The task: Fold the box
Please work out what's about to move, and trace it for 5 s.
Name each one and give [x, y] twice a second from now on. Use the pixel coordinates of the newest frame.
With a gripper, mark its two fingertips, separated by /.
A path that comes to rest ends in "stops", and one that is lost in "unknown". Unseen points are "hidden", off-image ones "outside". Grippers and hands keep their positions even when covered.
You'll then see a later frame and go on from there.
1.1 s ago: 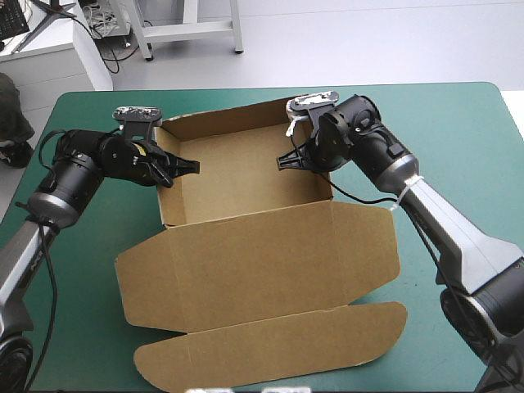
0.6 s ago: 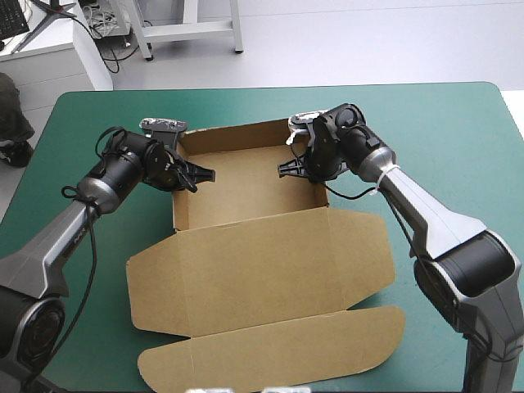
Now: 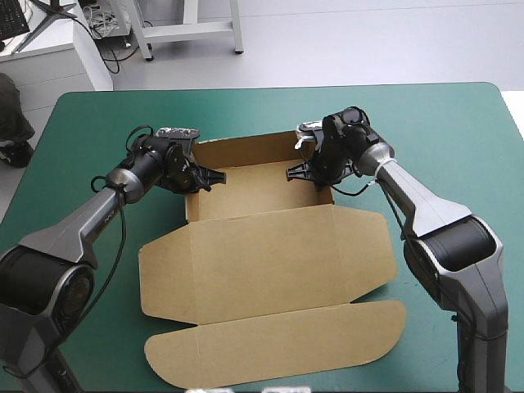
brown cardboard box: [270, 264] [273, 264] [290, 264] [292, 261] [290, 258] [291, 258] [291, 258] [291, 258] [293, 255] [363, 215] [418, 209]
left gripper: [208, 191]/[199, 192] [209, 192]/[201, 192] [220, 192]/[210, 192] [221, 191]/[204, 190] [214, 180]/[190, 180] [170, 160]/[150, 164] [76, 206]/[70, 204] [77, 297]/[71, 294] [94, 320]/[88, 317] [94, 320]/[88, 317] [96, 329]/[91, 325]
right gripper: [317, 188]/[324, 187] [316, 188]/[325, 185] [315, 176]/[329, 173] [314, 173]/[333, 168] [314, 161]/[337, 156] [323, 134]/[348, 130] [335, 124]/[359, 120] [319, 148]/[344, 144] [327, 164]/[333, 163] [422, 149]/[429, 148] [498, 159]/[504, 160]

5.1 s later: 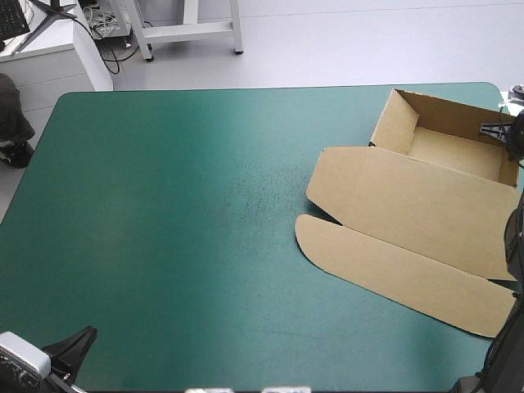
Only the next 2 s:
right gripper: [509, 160]/[516, 161] [514, 158]/[522, 161] [488, 173]/[501, 175] [458, 192]/[474, 191] [431, 208]/[450, 205]

